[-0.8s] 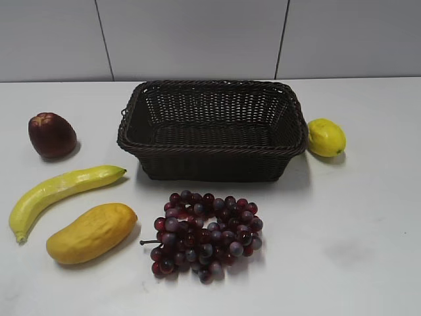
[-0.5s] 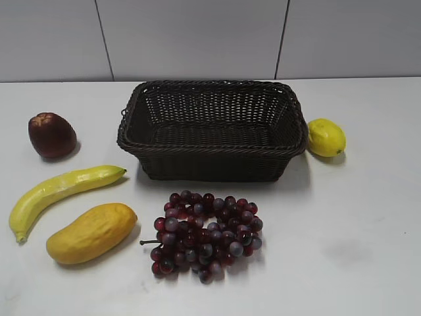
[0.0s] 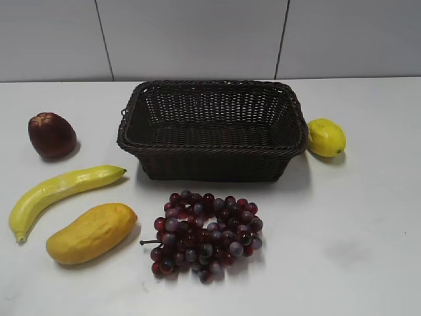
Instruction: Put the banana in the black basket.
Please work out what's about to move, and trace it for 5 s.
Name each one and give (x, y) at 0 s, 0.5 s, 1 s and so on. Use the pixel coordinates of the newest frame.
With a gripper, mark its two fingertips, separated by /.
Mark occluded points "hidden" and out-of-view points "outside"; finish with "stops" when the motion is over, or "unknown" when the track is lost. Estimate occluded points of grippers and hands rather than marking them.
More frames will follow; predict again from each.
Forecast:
yellow banana: (59, 190) (59, 190) (59, 190) (59, 190) (59, 190) (59, 190) (54, 187) (44, 104) (95, 36) (184, 45) (199, 105)
robot's left gripper: outside outside outside (0, 121)/(26, 136) (51, 151)/(60, 177) (64, 179)/(71, 203) (64, 182)/(69, 200) (40, 114)/(46, 136) outside/(96, 1) (198, 40)/(201, 66) (202, 68)/(210, 102)

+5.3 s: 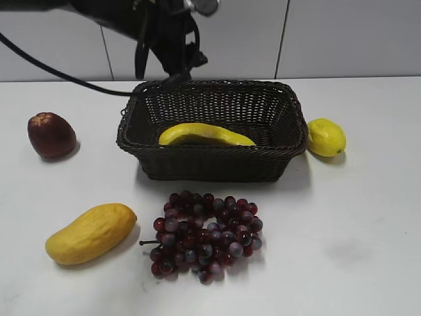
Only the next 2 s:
robot's left gripper: (194, 24)/(207, 61) (62, 32)/(94, 44) outside/(8, 78) outside outside

